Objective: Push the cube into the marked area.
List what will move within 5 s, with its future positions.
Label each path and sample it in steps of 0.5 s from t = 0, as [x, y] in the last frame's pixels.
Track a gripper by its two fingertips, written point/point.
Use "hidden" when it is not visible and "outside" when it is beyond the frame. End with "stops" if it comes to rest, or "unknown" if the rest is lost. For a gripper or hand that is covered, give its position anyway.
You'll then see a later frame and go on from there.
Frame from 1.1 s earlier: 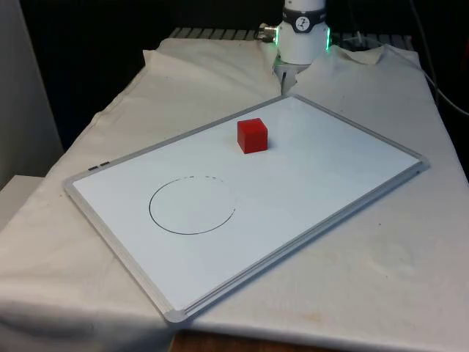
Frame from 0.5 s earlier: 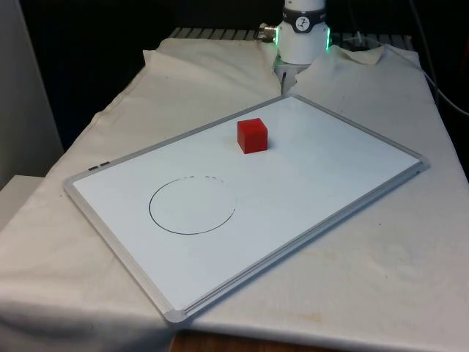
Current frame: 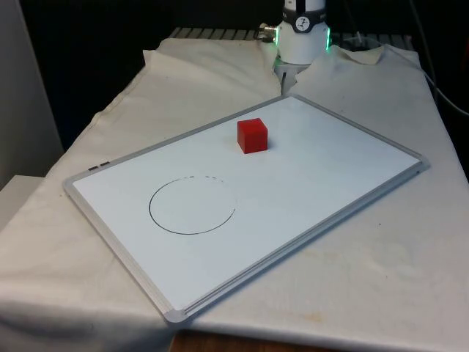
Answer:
red cube: [252, 136] [252, 136] [252, 136] [252, 136] [252, 136] [252, 136] [248, 136] [240, 140] [229, 148] [218, 161] [214, 169]
black robot gripper: [299, 12]/[303, 12] [299, 31]/[303, 31] [294, 52]/[298, 52] [286, 77]/[290, 77] [277, 102]/[281, 102] [274, 123]/[278, 123] [264, 132]/[267, 132] [249, 136]/[252, 136] [234, 144]/[237, 144] [221, 158]/[224, 158] [214, 165]/[218, 165]

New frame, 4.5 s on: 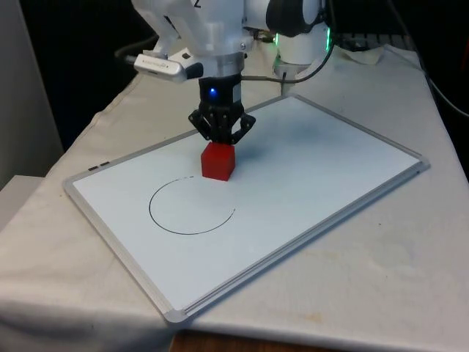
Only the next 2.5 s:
red cube: [218, 161] [214, 169] [211, 178] [207, 185] stops
black robot gripper: [221, 158]/[224, 158] [214, 165]/[218, 165] [208, 172]/[212, 172] [204, 172]/[207, 172] [206, 140]/[210, 140] [210, 108]/[214, 108]

